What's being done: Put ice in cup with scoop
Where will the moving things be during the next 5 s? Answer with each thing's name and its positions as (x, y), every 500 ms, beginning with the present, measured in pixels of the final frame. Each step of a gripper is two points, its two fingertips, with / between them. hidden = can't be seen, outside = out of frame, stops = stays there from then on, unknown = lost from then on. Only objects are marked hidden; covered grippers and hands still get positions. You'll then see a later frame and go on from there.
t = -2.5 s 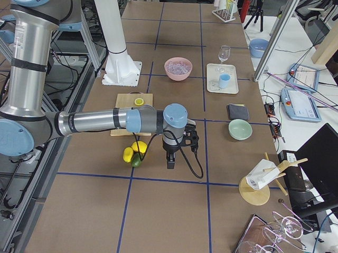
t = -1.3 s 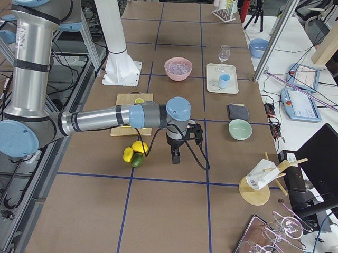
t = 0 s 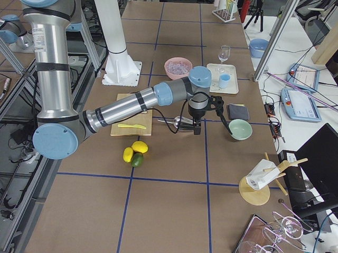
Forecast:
metal ice scoop: (182, 123) (182, 123) (182, 123) (182, 123) (182, 123) (182, 123) (182, 123) (182, 123) (181, 123) (181, 122) (183, 116)
robot's left gripper: (210, 0)/(203, 4) (204, 19)/(196, 22) (194, 39)/(185, 39) (186, 54)/(176, 53) (181, 61)/(171, 61) (181, 65)/(170, 65) stops
robot's right gripper: (195, 118)/(196, 134) (194, 114)/(197, 128) (189, 107)/(193, 121) (185, 104)/(187, 117) (183, 104)/(184, 117) (182, 103)/(183, 115) (176, 106)/(176, 118) (168, 111)/(167, 121) (165, 116)/(165, 124) (163, 120)/(163, 126) (164, 121)/(164, 123)

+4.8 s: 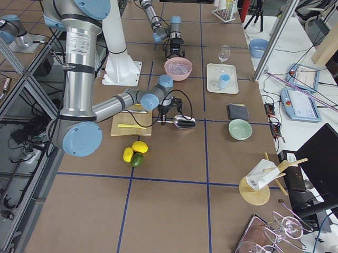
metal ice scoop: (181, 122) (186, 108) (186, 95) (182, 84) (177, 74) (173, 69) (172, 68) (171, 68) (173, 68) (175, 68) (177, 68)
robot's right gripper: (163, 122)/(163, 125) (167, 114)/(168, 117) (172, 105)/(174, 107) (171, 93)/(174, 94) (165, 78)/(168, 79) (162, 71)/(164, 72) (161, 69)/(164, 70) (162, 68)/(164, 68) (162, 69)/(165, 69) (165, 68)/(168, 68) (167, 69)/(169, 70)

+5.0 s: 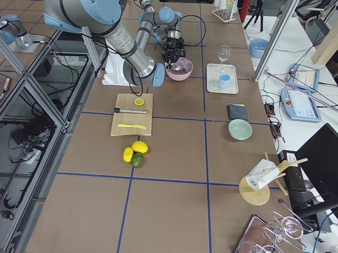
metal ice scoop: (177, 68) (178, 67) (178, 67) (178, 66) (178, 66) (180, 66) (184, 67) (199, 72) (212, 76) (218, 77) (217, 75)
robot's right gripper: (167, 69)/(169, 69) (167, 72)/(170, 72) (168, 75)/(171, 76) (167, 80)/(169, 80) (167, 81)/(169, 82) (167, 80)/(170, 80) (174, 79)/(177, 80) (188, 84)/(190, 84) (199, 88)/(202, 89) (204, 88)/(206, 89) (203, 86)/(205, 87)

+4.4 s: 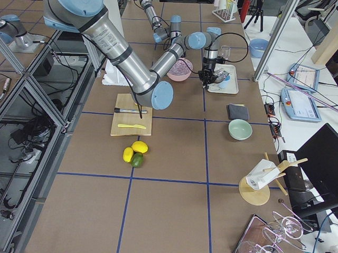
metal ice scoop: (218, 77) (217, 75) (216, 74) (215, 73) (215, 72) (216, 71) (216, 70) (215, 70) (215, 72) (214, 75) (201, 87)
robot's right gripper: (204, 89)/(206, 89) (203, 86)/(206, 87) (203, 80)/(206, 81) (203, 77)/(206, 78) (204, 75)/(207, 76) (204, 73)/(207, 74) (204, 72)/(207, 73) (204, 72)/(206, 72) (204, 71)/(206, 73) (194, 79)/(195, 81) (176, 90)/(176, 92)

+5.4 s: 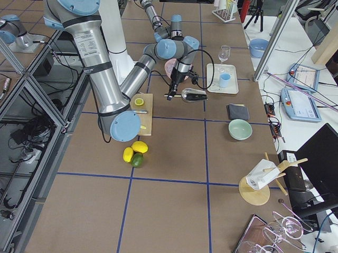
metal ice scoop: (191, 95) (183, 109) (181, 114) (180, 118) (179, 121) stops
robot's left gripper: (183, 63)/(172, 63) (183, 63)/(172, 63) (183, 63)/(172, 64) (183, 63)/(172, 64) (183, 63)/(172, 64) (183, 63)/(172, 64) (184, 63)/(173, 63) (185, 62)/(174, 63) (192, 57)/(181, 58) (203, 44)/(194, 47) (213, 18)/(206, 23)
robot's right gripper: (167, 99)/(167, 101) (161, 111)/(161, 113) (156, 120)/(156, 122) (157, 124)/(157, 126) (164, 115)/(163, 123) (181, 110)/(179, 121) (190, 119)/(190, 131) (180, 141)/(182, 156) (164, 157)/(166, 175) (162, 160)/(164, 179) (163, 160)/(165, 178)

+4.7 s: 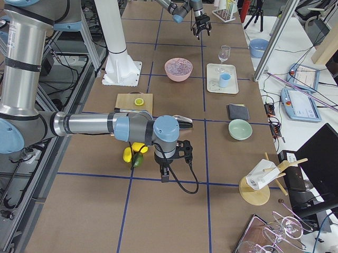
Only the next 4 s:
robot's left gripper: (208, 37)/(198, 41) (215, 8)/(208, 13) outside outside outside outside stops

